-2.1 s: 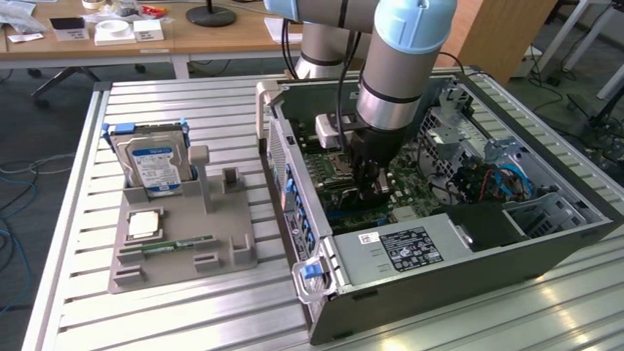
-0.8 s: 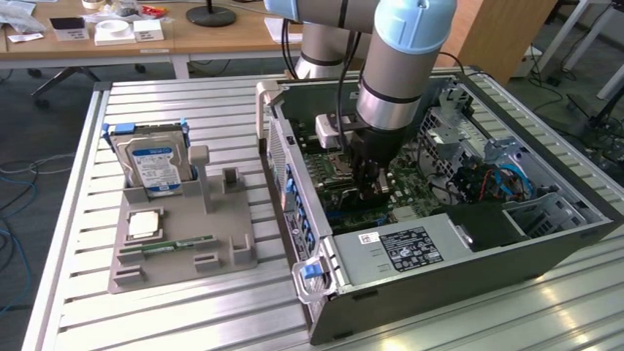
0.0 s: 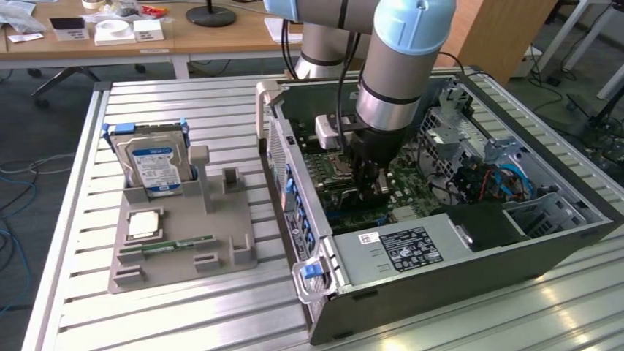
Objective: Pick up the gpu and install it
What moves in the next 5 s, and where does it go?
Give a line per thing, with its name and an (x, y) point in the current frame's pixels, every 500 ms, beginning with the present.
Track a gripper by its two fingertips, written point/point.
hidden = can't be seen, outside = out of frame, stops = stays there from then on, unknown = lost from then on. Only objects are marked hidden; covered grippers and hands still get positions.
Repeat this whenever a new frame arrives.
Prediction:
gripper: (356, 196)/(359, 204) (355, 194)/(359, 205) (355, 193)/(360, 206) (356, 189)/(361, 203) (358, 183)/(363, 197) (359, 177)/(365, 191) (360, 175)/(366, 190) (360, 175)/(366, 190) (360, 175)/(366, 190) (360, 177)/(365, 188) (362, 182)/(363, 184)

